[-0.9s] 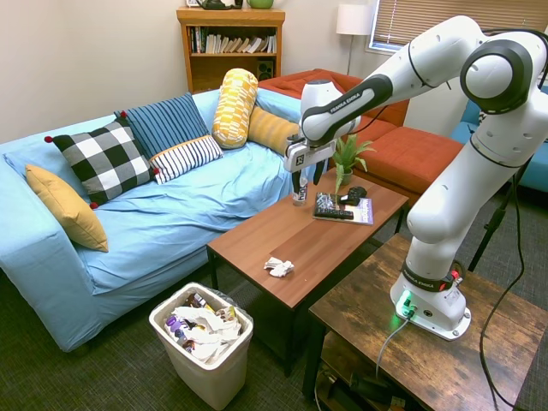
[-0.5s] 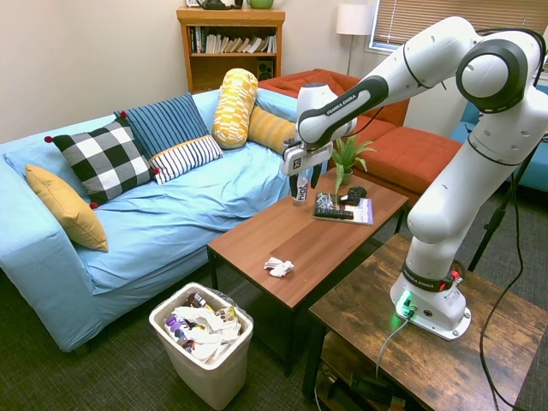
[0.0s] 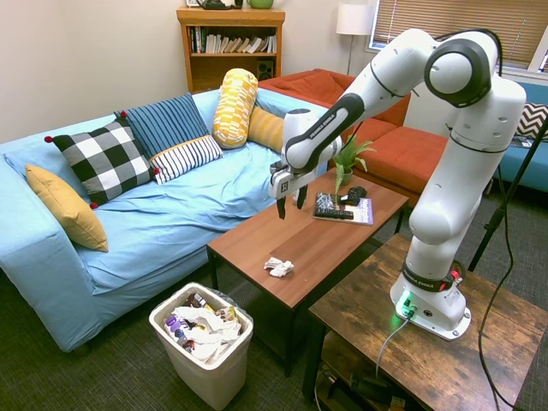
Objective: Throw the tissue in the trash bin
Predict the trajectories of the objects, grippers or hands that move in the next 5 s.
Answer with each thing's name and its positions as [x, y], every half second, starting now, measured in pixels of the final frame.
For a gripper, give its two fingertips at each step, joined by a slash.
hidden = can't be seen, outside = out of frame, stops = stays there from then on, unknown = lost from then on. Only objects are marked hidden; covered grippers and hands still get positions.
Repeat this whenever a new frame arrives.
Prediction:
crumpled white tissue: [278, 267] [278, 267] [278, 267] [278, 267] [279, 267] [281, 266] [276, 251] [250, 242] [228, 253] [212, 270] [200, 283]
robot gripper: [283, 218]/[299, 209] [277, 253]/[291, 241] [273, 270]/[287, 256] [275, 275]/[288, 261] [274, 274]/[284, 262] [278, 271]/[284, 264] [273, 256]/[277, 250] [246, 247]/[251, 241] [225, 258]/[230, 251] [208, 276]/[214, 268] [196, 289]/[203, 281]

